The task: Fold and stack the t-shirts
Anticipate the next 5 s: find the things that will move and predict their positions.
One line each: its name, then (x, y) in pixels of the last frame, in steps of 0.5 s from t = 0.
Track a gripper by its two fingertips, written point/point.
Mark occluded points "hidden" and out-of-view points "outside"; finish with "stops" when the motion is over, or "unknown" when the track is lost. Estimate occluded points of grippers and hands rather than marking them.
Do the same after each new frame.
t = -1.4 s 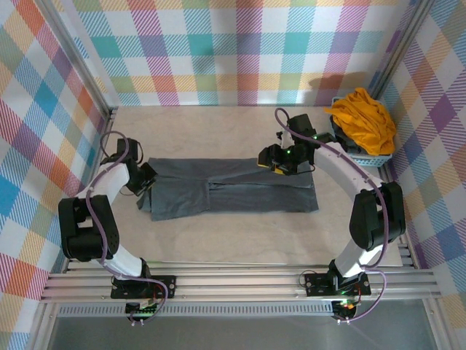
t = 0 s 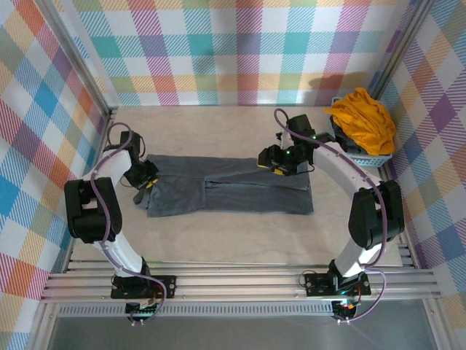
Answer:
gray t-shirt: (226, 186) (226, 186) (226, 185) (226, 185) (226, 185) (225, 183) (237, 181) (245, 178) (235, 178) stops
robot's left gripper: (152, 184)/(154, 182) (154, 187)/(154, 187) (150, 168)/(150, 168) (143, 175)/(146, 173) (166, 184)/(169, 181) (159, 186)/(161, 183) (190, 138)/(192, 134) (242, 127)/(244, 123) (210, 122)/(215, 114) (202, 121)/(209, 114) (210, 250)/(221, 244)
robot's right gripper: (259, 165)/(271, 170) (259, 165)/(271, 170) (259, 165)/(271, 170) (260, 167)/(271, 172) (277, 169)/(287, 174) (285, 178)/(295, 182) (272, 207)/(282, 212) (239, 221)/(248, 227) (239, 220)/(250, 228) (240, 200)/(252, 208) (267, 219)/(280, 224)

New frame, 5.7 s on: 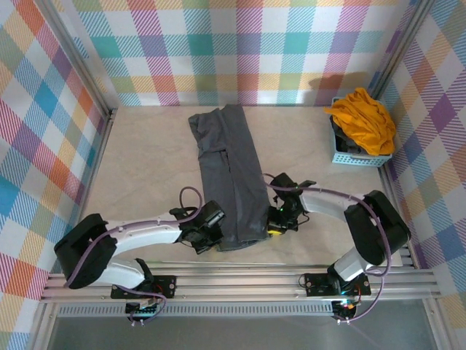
gray t-shirt: (232, 178) (228, 174) (225, 171) (224, 164) (224, 159) (224, 157) (224, 157) (224, 157) (224, 155) (227, 160) (229, 184)
robot's left gripper: (216, 242)/(216, 242) (189, 246)/(189, 246) (194, 225)/(194, 225) (194, 182)/(194, 181) (200, 162)/(200, 162) (184, 173)/(193, 164) (190, 206)/(197, 195) (192, 204)/(194, 202) (195, 182)/(195, 182) (190, 195)/(190, 195) (193, 224)/(193, 224)
robot's right gripper: (271, 232)/(271, 232) (253, 248)/(253, 248) (256, 232)/(256, 232) (251, 175)/(251, 175) (250, 156)/(250, 156) (256, 153)/(270, 165) (249, 197)/(260, 206) (247, 190)/(250, 193) (249, 184)/(249, 184) (253, 187)/(253, 187) (257, 223)/(257, 223)

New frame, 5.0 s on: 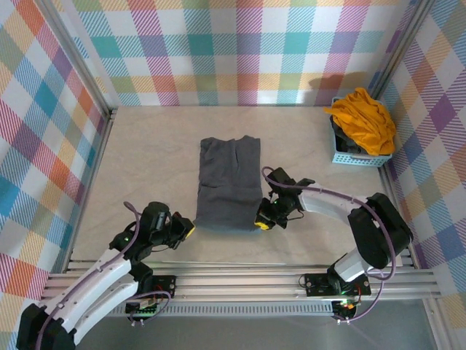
gray t-shirt: (229, 185) (229, 172) (229, 164) (229, 163) (229, 163) (222, 157) (169, 139) (146, 127) (142, 124) stops
robot's left gripper: (193, 226)/(194, 226) (191, 191)/(191, 191) (198, 138)/(198, 138) (201, 152)/(208, 141) (235, 196)/(239, 180) (238, 178)/(238, 175) (181, 154)/(181, 153) (152, 139)/(152, 139) (143, 147)/(149, 125) (122, 163)/(138, 141) (129, 191)/(153, 180)
robot's right gripper: (258, 225)/(258, 225) (255, 187)/(255, 187) (252, 143)/(252, 143) (260, 138)/(268, 148) (266, 176)/(276, 186) (266, 173)/(275, 182) (266, 171)/(275, 180) (263, 167)/(271, 176) (260, 161)/(274, 173) (286, 148)/(305, 158) (306, 177)/(331, 180)

